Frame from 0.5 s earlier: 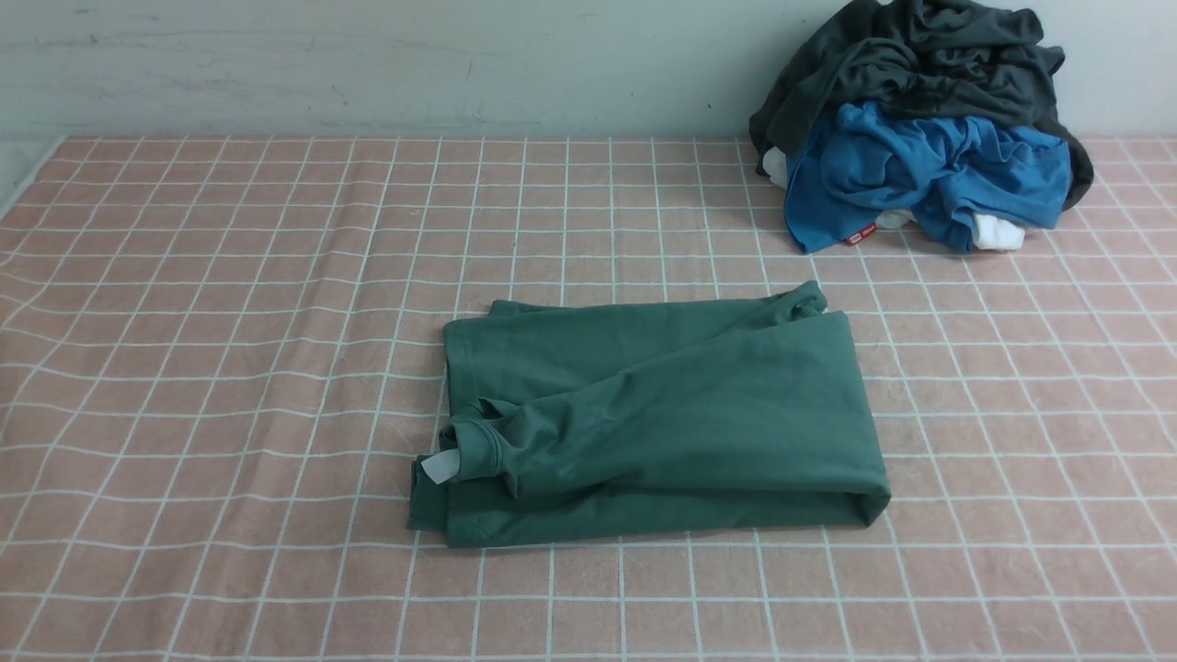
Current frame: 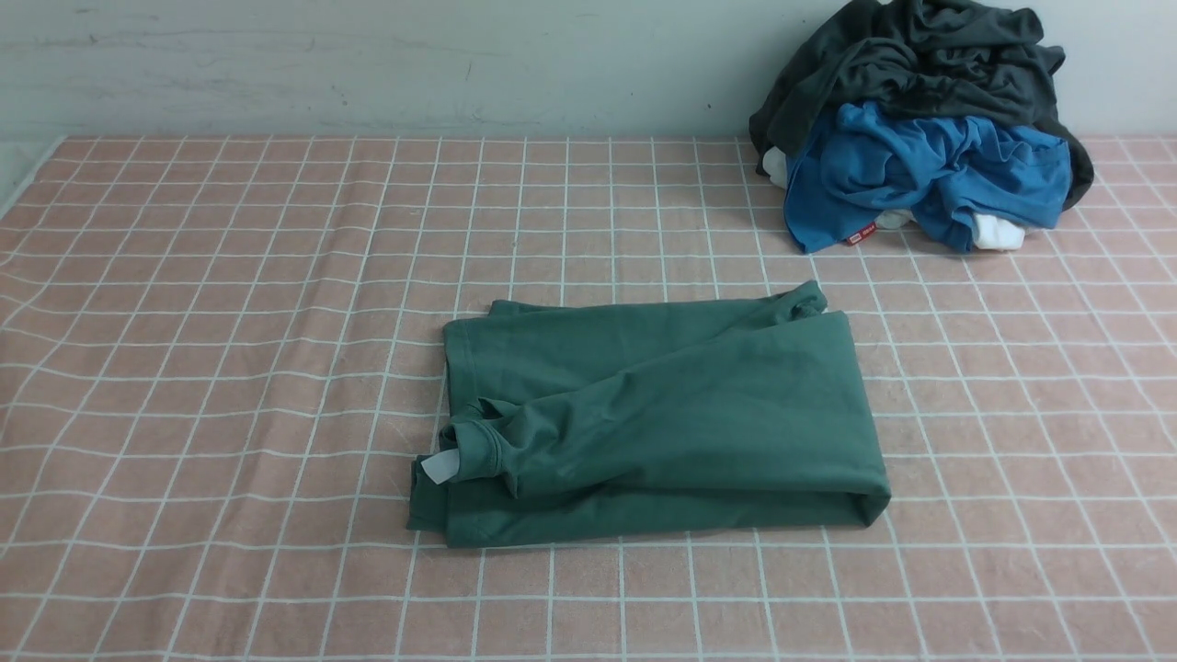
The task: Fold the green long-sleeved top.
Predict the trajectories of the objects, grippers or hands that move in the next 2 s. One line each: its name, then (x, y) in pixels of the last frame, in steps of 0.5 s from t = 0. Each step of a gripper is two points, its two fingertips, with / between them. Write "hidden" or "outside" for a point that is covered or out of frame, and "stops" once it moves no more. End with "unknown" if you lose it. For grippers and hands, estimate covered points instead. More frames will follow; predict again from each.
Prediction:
robot's left gripper: outside outside outside outside (1, 658)/(1, 658)

